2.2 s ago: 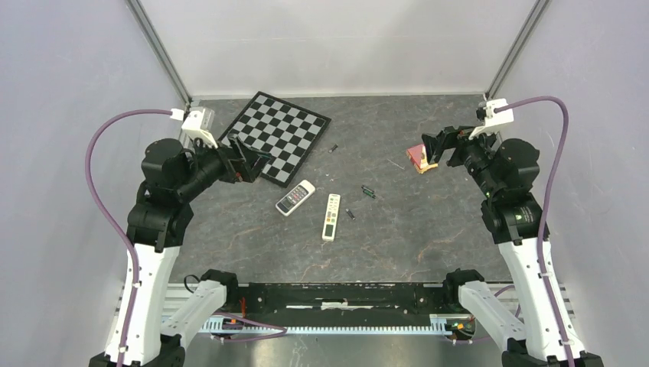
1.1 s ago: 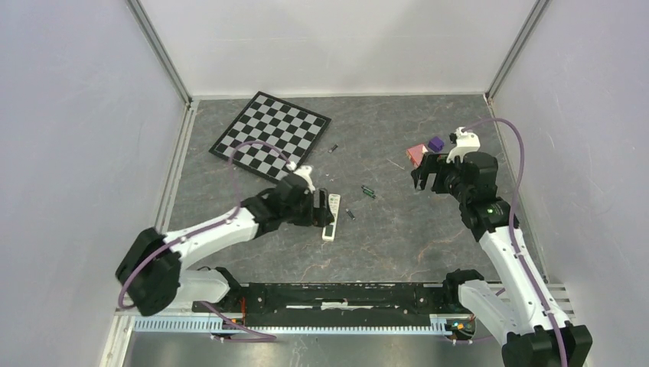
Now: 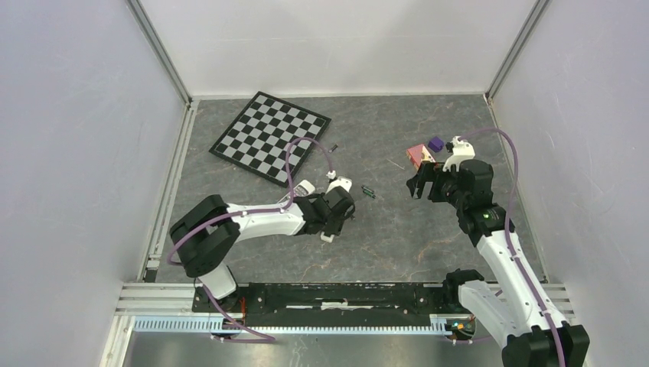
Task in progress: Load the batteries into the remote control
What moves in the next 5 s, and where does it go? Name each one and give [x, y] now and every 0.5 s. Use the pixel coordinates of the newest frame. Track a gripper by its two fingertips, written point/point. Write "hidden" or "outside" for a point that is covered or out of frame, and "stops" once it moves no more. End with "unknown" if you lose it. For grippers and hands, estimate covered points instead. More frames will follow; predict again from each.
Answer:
long white remote control: [333, 218] [352, 190] [367, 182] [373, 175] [372, 172] [369, 183] [366, 184] [359, 184] [349, 187] [349, 192] [349, 196]
robot's left gripper: [328, 221]/[338, 224] [348, 195]/[354, 198] [369, 186]/[370, 188] [371, 184]/[371, 185] [354, 177]/[367, 185] [351, 184]/[369, 194] [354, 195]/[363, 201] [352, 192]/[355, 193] [339, 202]/[341, 204] [336, 211]/[337, 214] [335, 214]/[335, 217]
robot's right gripper: [408, 181]/[434, 181] [381, 188]/[395, 183] [378, 175]/[381, 165] [375, 166]/[374, 161] [375, 160]/[377, 163] [371, 174]/[374, 181] [369, 174]/[371, 181] [366, 169]/[377, 183] [366, 179]/[380, 164] [364, 199]/[366, 179] [357, 197]/[356, 191]

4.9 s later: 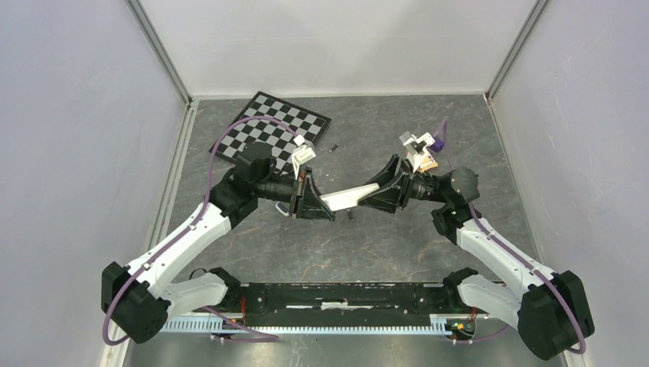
long white remote control: [350, 197] [346, 188] [347, 179] [345, 180] [343, 177] [343, 173] [343, 168] stops
white battery cover: [369, 191] [366, 185] [367, 180] [365, 182] [363, 180] [363, 175] [363, 170] stops
robot's left gripper: [335, 214]/[335, 217] [338, 187]/[341, 200] [342, 177]/[343, 178] [341, 179]/[343, 180] [340, 177]/[341, 177] [339, 173]/[340, 173] [341, 168]/[343, 168] [341, 168]/[342, 168] [337, 167]/[338, 166] stops
robot's right gripper: [358, 199]/[356, 190] [357, 182]/[357, 180] [360, 177]/[360, 175] [357, 180]/[359, 171] [355, 176]/[355, 173] [359, 172]/[360, 166] [357, 167]/[362, 162] [362, 163]/[368, 160] [365, 168]/[370, 167] stops

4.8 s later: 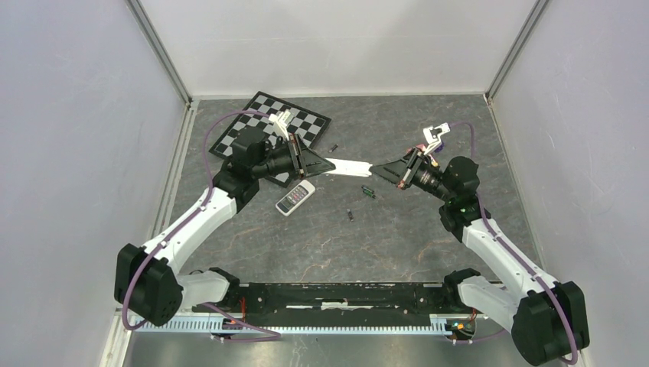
long white remote control: [341, 167] [341, 169] [342, 171] [332, 180] [325, 188] [319, 195] [327, 202] [339, 214] [339, 209] [337, 201] [341, 185]
white battery cover: [361, 168] [361, 171] [363, 173] [363, 173] [376, 192] [390, 210] [393, 215] hidden [393, 215] stops
robot's left gripper: [333, 168]/[335, 167] [333, 170]/[335, 168] [335, 172]/[337, 171] [328, 180]/[331, 179] [312, 188]/[316, 187] [311, 194]/[315, 194] [320, 198]/[323, 199] [331, 213]/[332, 215] [334, 206]/[334, 209] [331, 193]/[333, 212] [336, 162]/[342, 169]
robot's right gripper: [371, 168]/[371, 168] [370, 171]/[370, 171] [363, 176]/[364, 177] [365, 177]/[365, 177] [390, 199]/[390, 199] [394, 214]/[403, 218] [380, 199]/[395, 193] [359, 218]/[363, 197] [353, 222]/[351, 201] [347, 213]/[346, 209] [353, 187]/[352, 183]

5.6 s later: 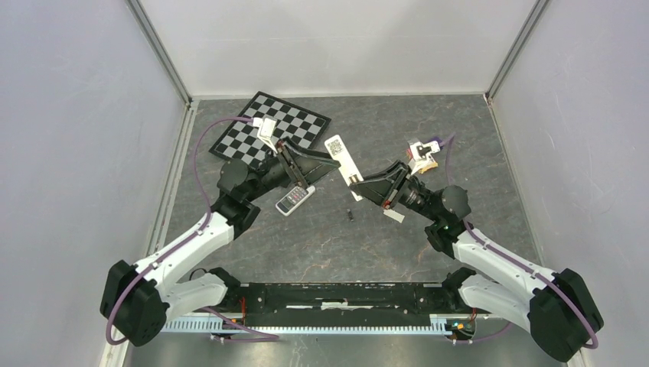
long white remote control: [346, 167] [342, 170] [339, 180] [312, 178] [297, 181] [294, 184] [294, 186] [312, 189] [336, 185] [338, 180] [338, 179]
small black battery: [350, 214] [350, 214] [350, 214] [350, 214] hidden hidden hidden hidden [342, 190] stops
robot's left gripper: [335, 156]/[340, 161] [342, 158]/[342, 159] [338, 168]/[340, 169] [308, 167]/[311, 167] [290, 171]/[294, 171] [288, 174]/[292, 173] [289, 175]/[293, 174] [311, 179]/[314, 179] [335, 173]/[337, 172] [337, 168]/[338, 167] [337, 167]/[338, 166]
robot's right gripper: [349, 184]/[350, 182] [346, 187]/[346, 185] [348, 186]/[361, 176] [359, 205]/[371, 200] [343, 211]/[351, 208] [347, 216]/[352, 214] [350, 212]/[350, 212] [349, 185]/[349, 185] stops

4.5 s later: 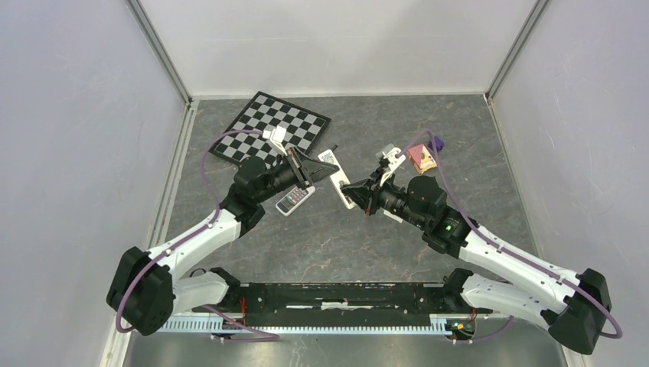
long white remote control: [338, 179] [338, 178] [338, 177] [340, 179] [339, 179] [337, 176] [336, 165] [335, 160] stops
robot's left gripper: [337, 168]/[338, 167] [337, 167]/[338, 166] [337, 166]/[338, 165] [339, 168]/[341, 167] [339, 168]/[341, 167] [337, 165]/[338, 164] [332, 153]/[334, 152] [332, 148]/[333, 148] stops
robot's right gripper: [344, 187]/[344, 187] [345, 189]/[348, 187] [345, 193]/[349, 189] [345, 188]/[346, 187] [345, 193]/[350, 189] [346, 187]/[367, 176] [342, 182]/[355, 187] [337, 169]/[345, 178] [340, 163]/[347, 172] [338, 162]/[342, 168] [340, 164]/[342, 168]

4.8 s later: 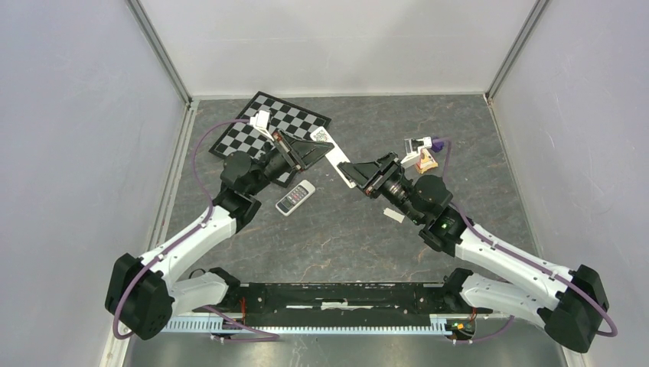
long white remote control: [334, 157] [331, 161] [321, 181] [315, 193] [314, 194] [313, 193] [313, 192] [311, 191] [310, 191] stops
small black battery: hidden [339, 177] [329, 195] [322, 206] [321, 207] [321, 207] [320, 205] [319, 204] [318, 204] stops
small green battery: hidden [368, 192] [368, 192] [368, 192] [368, 192] hidden hidden hidden hidden hidden [343, 195]
robot's left gripper: [333, 145]/[333, 144] [329, 146]/[330, 145] [316, 181]/[318, 180] [311, 182]/[313, 182] [311, 182]/[313, 182] [310, 182]/[312, 181] [309, 181]/[311, 181] [307, 180]/[309, 180] [306, 179]/[308, 179] stops
robot's right gripper: [340, 165]/[342, 168] [350, 162]/[360, 167] [363, 182]/[379, 177] [371, 190]/[378, 186] [368, 192]/[377, 185] [367, 196]/[373, 192] [370, 197]/[372, 196] [369, 208]/[373, 205] [369, 205]/[370, 205] [367, 202]/[367, 202] [342, 201]/[342, 201]

